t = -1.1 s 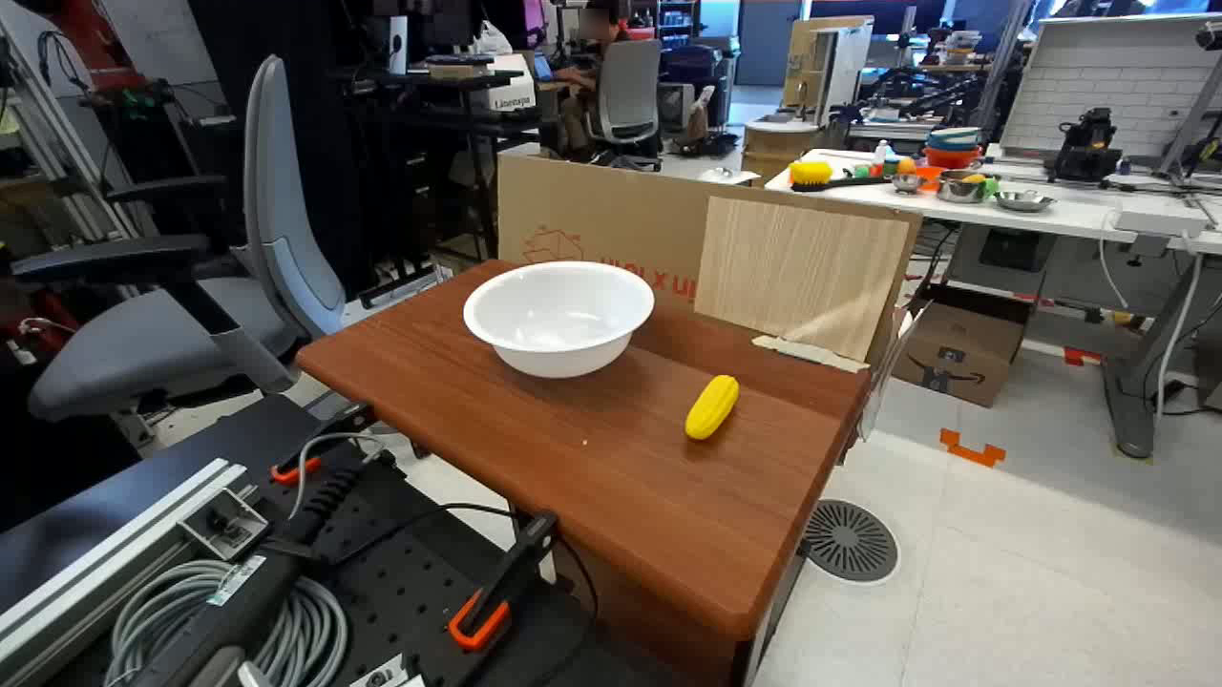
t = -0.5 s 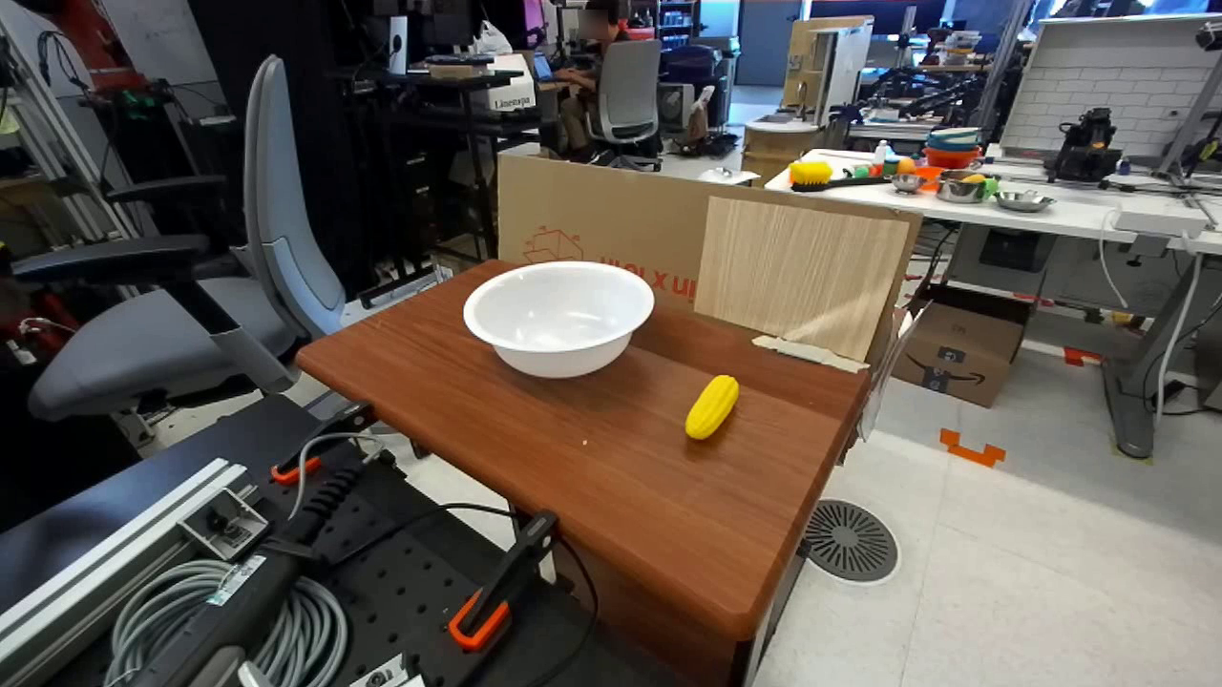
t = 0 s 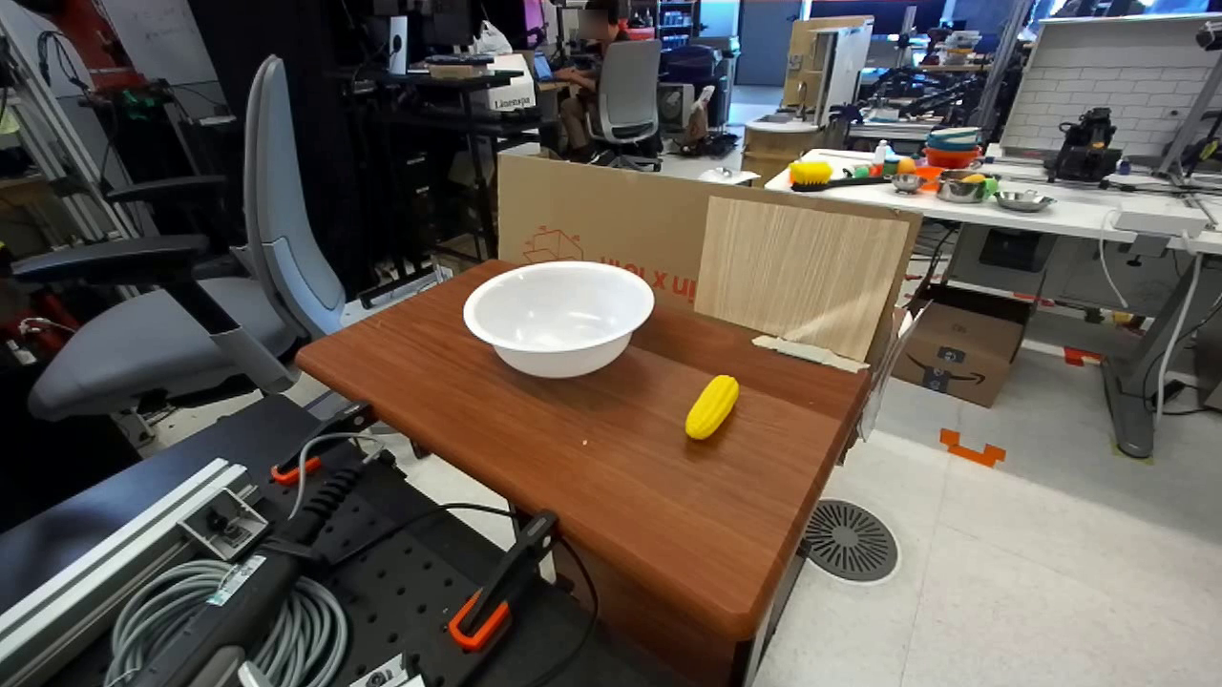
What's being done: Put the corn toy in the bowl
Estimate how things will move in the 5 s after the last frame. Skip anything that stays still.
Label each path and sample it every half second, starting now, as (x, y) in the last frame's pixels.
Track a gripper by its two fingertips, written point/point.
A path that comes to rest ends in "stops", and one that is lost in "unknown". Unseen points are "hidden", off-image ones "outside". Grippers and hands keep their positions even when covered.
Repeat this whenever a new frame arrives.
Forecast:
yellow corn toy: (712, 406) (712, 406) (712, 406) (712, 406) (712, 406) (712, 406) (712, 406) (712, 406) (711, 406) (693, 334) (674, 251)
gripper: outside outside (815, 131)/(702, 126) (813, 260)/(720, 241) (804, 354)/(730, 326) (781, 366)/(711, 341) (763, 394)/(691, 367) (770, 420)/(700, 393) (746, 425)/(699, 406) (751, 415)/(729, 406) (741, 268)/(716, 264)

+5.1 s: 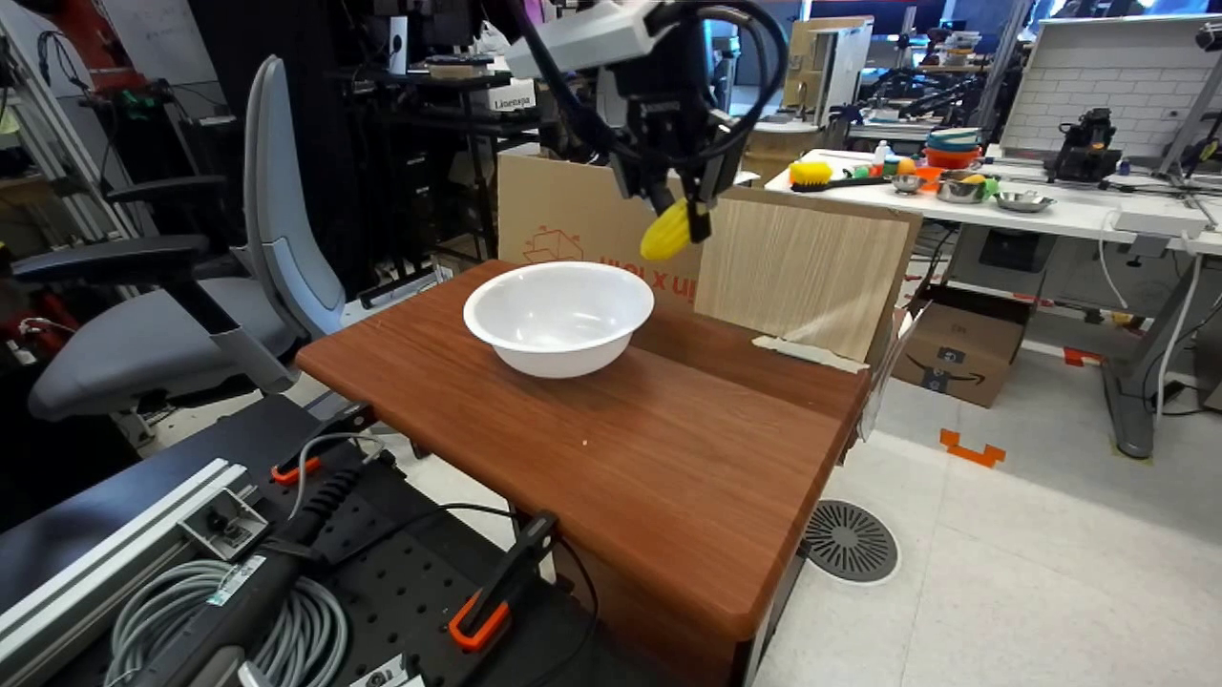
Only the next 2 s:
yellow corn toy: (668, 229) (585, 254) (555, 293) (578, 333) (552, 334)
gripper: (703, 240)/(678, 237) (570, 257)/(548, 256) (578, 294)/(556, 294) (621, 304)/(578, 306) (639, 262)/(569, 266)

